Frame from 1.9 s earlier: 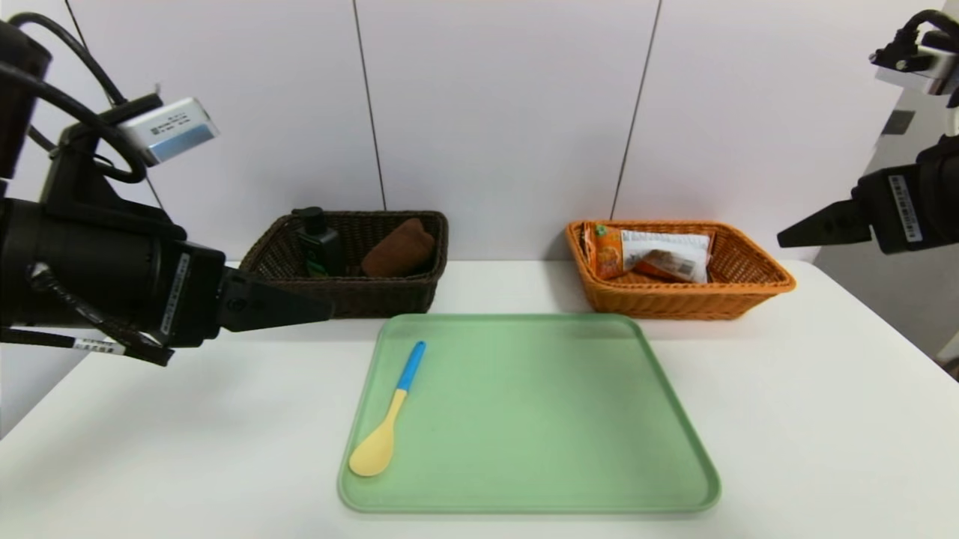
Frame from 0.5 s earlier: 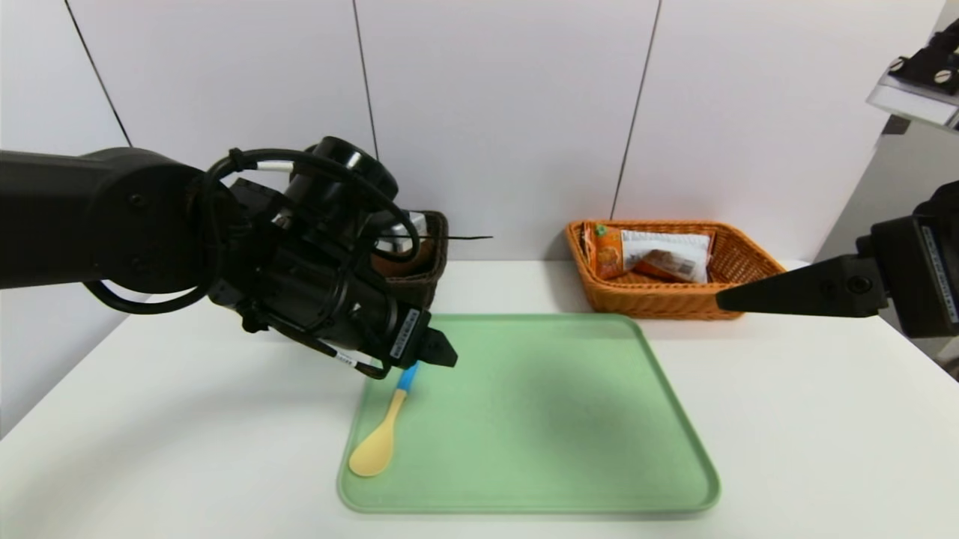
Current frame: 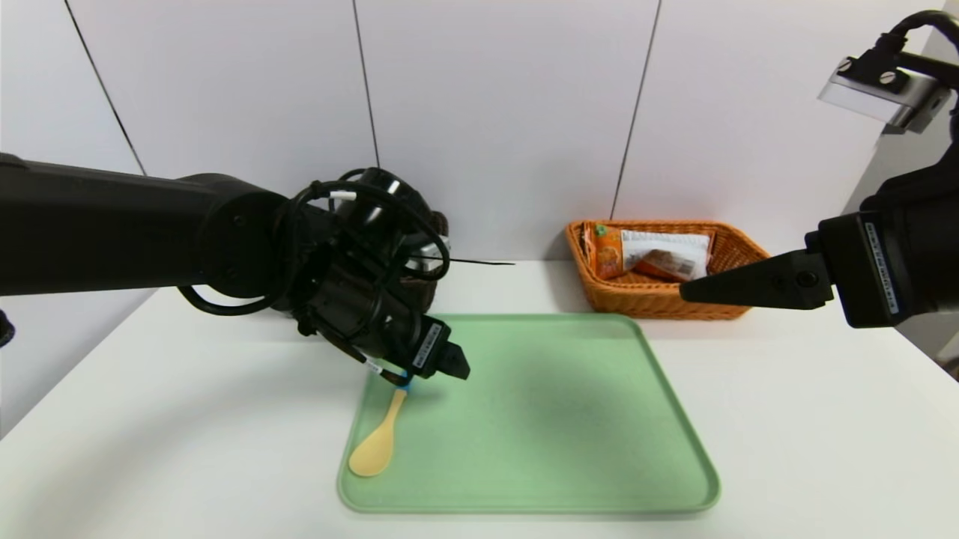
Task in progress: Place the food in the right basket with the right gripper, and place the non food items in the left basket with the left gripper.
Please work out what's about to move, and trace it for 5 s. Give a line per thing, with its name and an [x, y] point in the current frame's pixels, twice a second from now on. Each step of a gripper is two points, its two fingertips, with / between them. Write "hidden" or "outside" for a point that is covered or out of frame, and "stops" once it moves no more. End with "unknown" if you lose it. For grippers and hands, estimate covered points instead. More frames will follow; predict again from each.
yellow spoon with blue handle: [388, 415] [388, 415] [388, 415] [388, 415] [388, 415] [390, 415] [394, 416] [397, 411] [382, 319] [337, 232] [309, 207]
robot's left gripper: [398, 344]/[463, 372] [388, 352]/[452, 380] [381, 364]/[449, 386] [381, 373]/[449, 394] [382, 383]/[450, 403] [386, 387]/[446, 404] [410, 397]/[419, 400] [411, 392]/[416, 393] [408, 291]/[413, 292] [356, 201]/[359, 205] [340, 199]/[341, 204]
robot's right gripper: [693, 291]/[766, 270] [691, 312]/[765, 289] [690, 313]/[764, 290] [693, 312]/[767, 290] [693, 314]/[767, 291] [691, 315]/[765, 292] [690, 314]/[764, 291] [690, 314]/[764, 291] [691, 314]/[765, 292] [696, 322]/[769, 297] [707, 329]/[780, 303]

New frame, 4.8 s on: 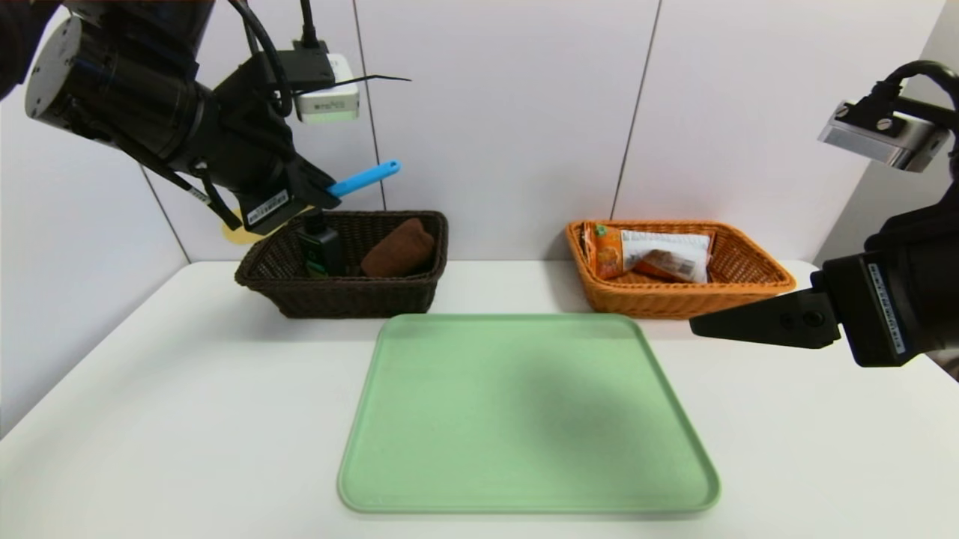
yellow spoon with blue handle: [304, 204] [317, 212] [329, 221] [344, 251] [346, 270] stops
robot's left gripper: [334, 195]/[335, 200] [345, 211]/[346, 215] [350, 217]/[351, 220] [356, 223]/[359, 233] [350, 203]/[364, 242] [294, 142]/[336, 192] [100, 198]/[191, 215] outside outside outside outside
robot's right gripper: [702, 326]/[776, 301] [714, 339]/[787, 312] [714, 347]/[787, 318] [712, 345]/[785, 317] [715, 344]/[788, 316] [741, 342]/[813, 312] [837, 351]/[931, 324] outside outside stops

